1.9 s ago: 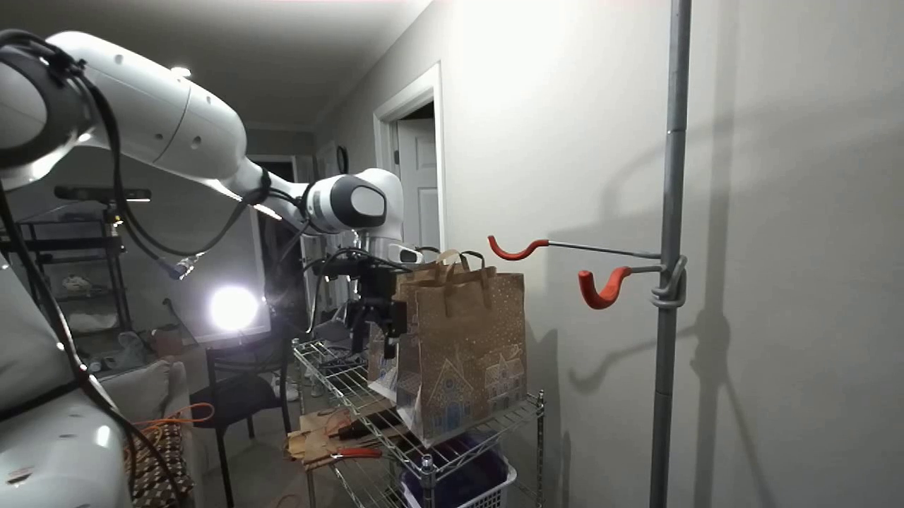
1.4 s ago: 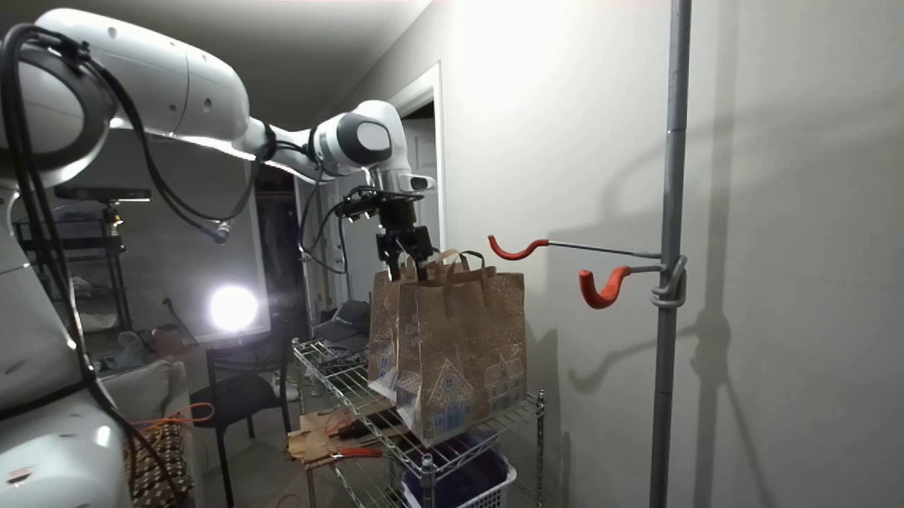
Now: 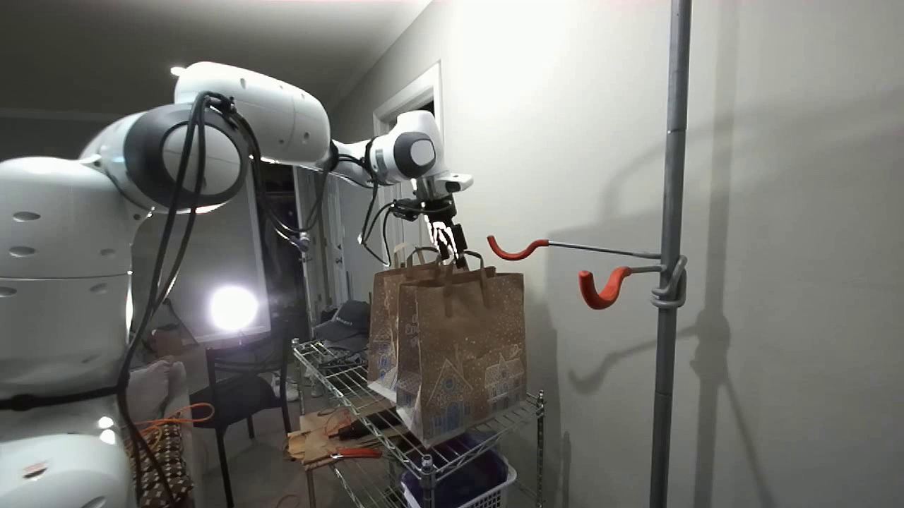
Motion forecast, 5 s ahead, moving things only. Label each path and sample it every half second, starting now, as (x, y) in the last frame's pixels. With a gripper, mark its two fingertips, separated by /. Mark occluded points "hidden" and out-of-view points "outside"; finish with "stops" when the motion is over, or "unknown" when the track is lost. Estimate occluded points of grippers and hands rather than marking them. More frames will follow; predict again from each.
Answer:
brown paper bag with white dots: (460, 353) (460, 352) (460, 352) (460, 351) (460, 351) (461, 350) (452, 345) (414, 331) (391, 335) (380, 354) (374, 378)
gripper: (461, 267)/(447, 259) (458, 266)/(451, 253) (458, 262)/(450, 248) (455, 269)/(439, 260) (455, 274)/(444, 272) (452, 273)/(451, 273) (448, 264)/(447, 264) (416, 238)/(415, 239) (393, 229)/(392, 229) (390, 247)/(389, 247) (399, 268)/(399, 268)

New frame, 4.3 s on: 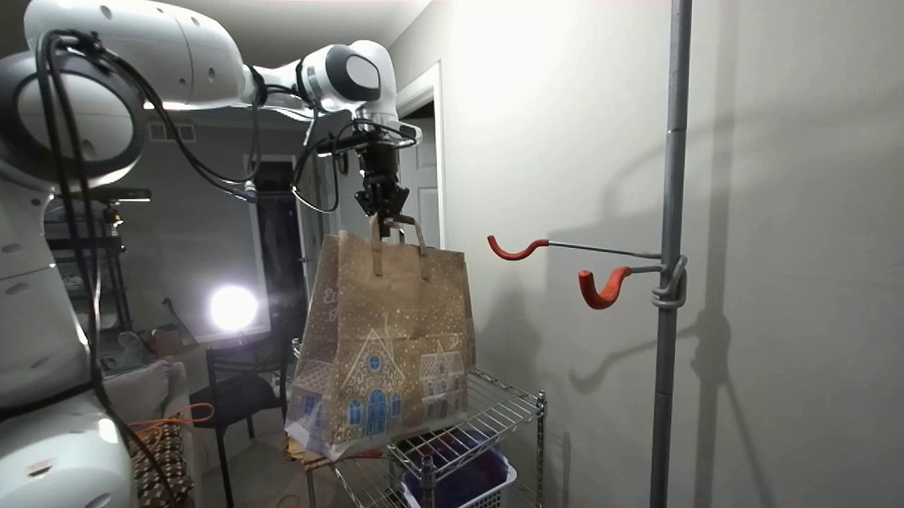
brown paper bag with white dots: (383, 343) (377, 367) (372, 390) (378, 402) (384, 414) (398, 429) (429, 445) (495, 448) (528, 437) (561, 427) (573, 428)
gripper: (386, 237)/(385, 237) (398, 260)/(397, 260) (397, 273)/(397, 273) (395, 283)/(396, 283) (403, 277)/(404, 277) (398, 303)/(400, 303) (418, 310)/(420, 310) (473, 282)/(475, 282) (541, 251)/(542, 251) (556, 249)/(557, 249) (559, 275)/(560, 275)

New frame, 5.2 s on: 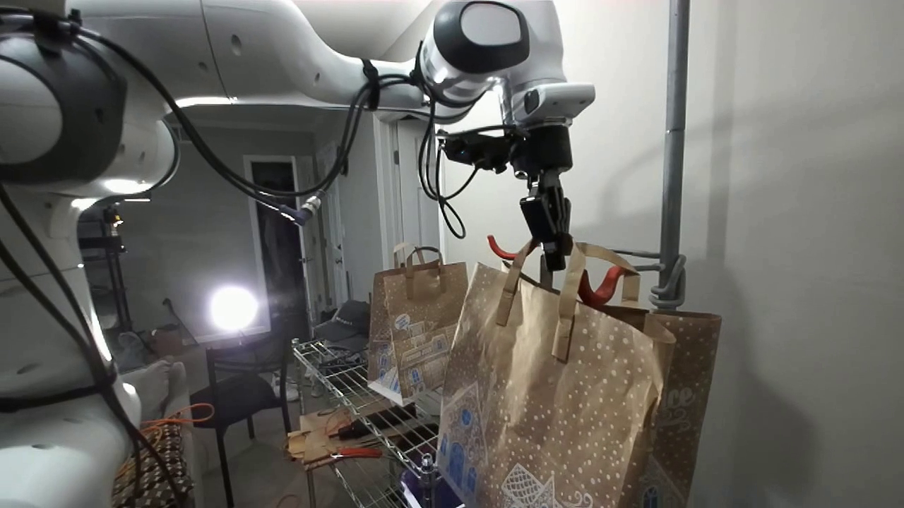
brown paper bag with white dots: (573, 428) (560, 417) (565, 422) (564, 431) (558, 441) (549, 444) (554, 447) (557, 461) (612, 466) (658, 461) (581, 459)
gripper: (557, 271)/(558, 270) (553, 262)/(553, 262) (558, 263)/(559, 262) (558, 257)/(559, 257) (556, 280)/(556, 280) (556, 282)/(556, 282) (559, 279)/(559, 279) (562, 287)/(562, 286) (552, 310)/(550, 306) (545, 306)/(537, 292) (494, 255)/(489, 243)

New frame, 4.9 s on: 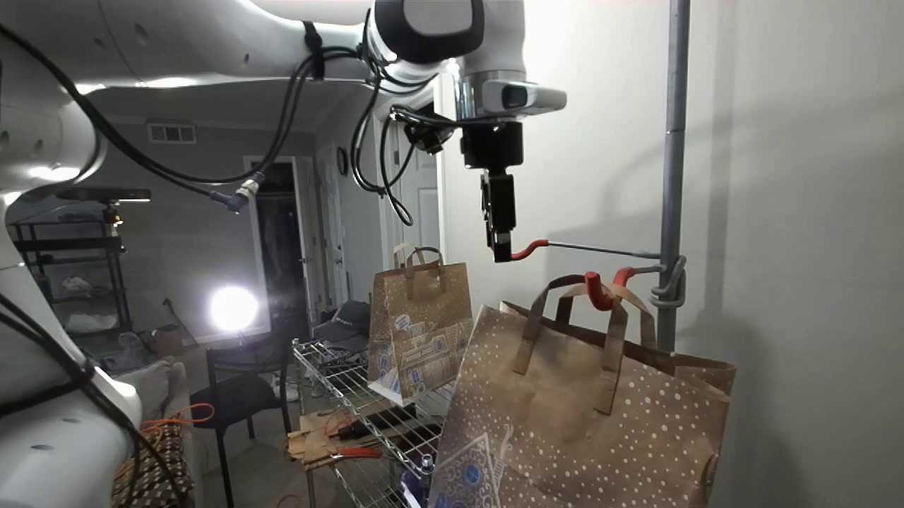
brown paper bag with white dots: (573, 457) (632, 472) (620, 471) (602, 466) (629, 472) (591, 462) (632, 471) (636, 473) (633, 473) stops
gripper: (501, 261)/(495, 247) (451, 233)/(448, 226) (410, 238)/(402, 239) (416, 250)/(403, 251) (417, 254)/(401, 253) (424, 258)/(406, 256) (427, 260)/(408, 254) (416, 256)/(398, 247) (400, 261)/(381, 253) (405, 264)/(386, 259) (412, 261)/(396, 259)

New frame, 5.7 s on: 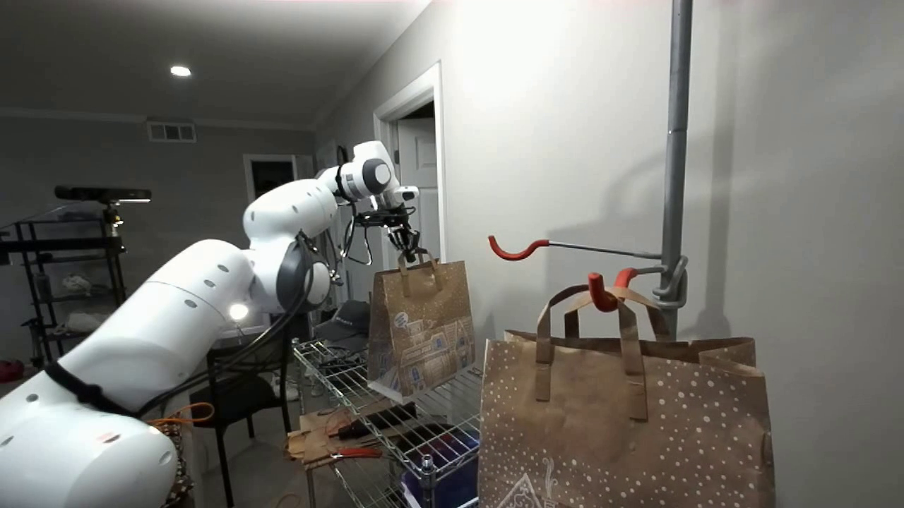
brown paper bag with white dots: (624, 471) (601, 466) (629, 473) (627, 473) (626, 473) (621, 471) (612, 469) (620, 471) (607, 467) stops
brown paper bag with house print: (421, 327) (420, 325) (428, 315) (421, 294) (415, 274) (416, 268) (421, 271) (418, 276) (446, 283) (453, 292) (455, 307)
gripper: (414, 261)/(412, 261) (419, 260)/(418, 260) (420, 241)/(420, 241) (411, 214)/(411, 214) (401, 191)/(401, 192) (407, 175)/(406, 176) (412, 184)/(412, 184) (423, 189)/(423, 189) (450, 189)/(450, 190) (482, 191)/(481, 191) (499, 208)/(498, 208)

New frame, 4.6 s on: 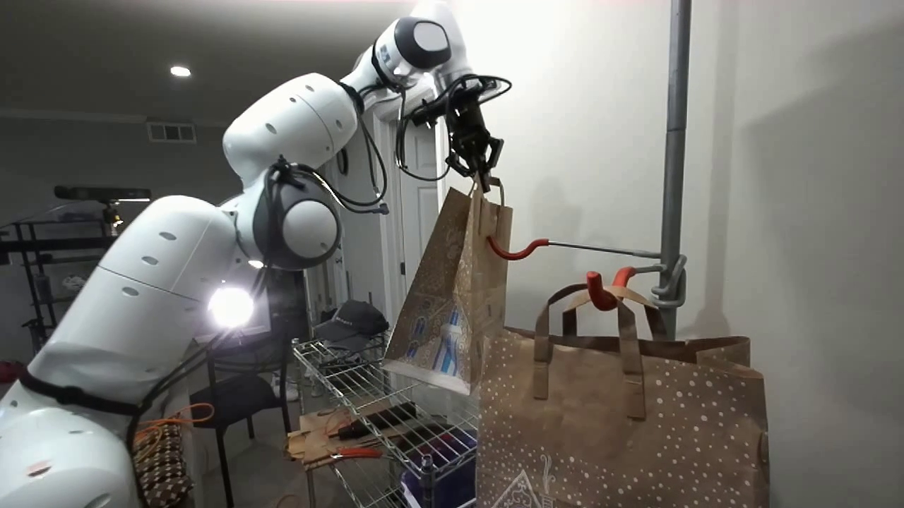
brown paper bag with house print: (452, 294) (456, 311) (472, 317) (472, 318) (469, 319) (469, 319) (468, 319) (447, 311) (403, 319) (382, 313) (370, 302)
gripper: (488, 193)/(487, 193) (500, 212)/(499, 212) (496, 219)/(495, 219) (486, 220)/(485, 220) (482, 221)/(481, 221) (482, 221)/(481, 221) (481, 221)/(481, 221) (447, 218)/(446, 218) (424, 241)/(424, 241) (410, 237)/(410, 237) (391, 221)/(390, 221)

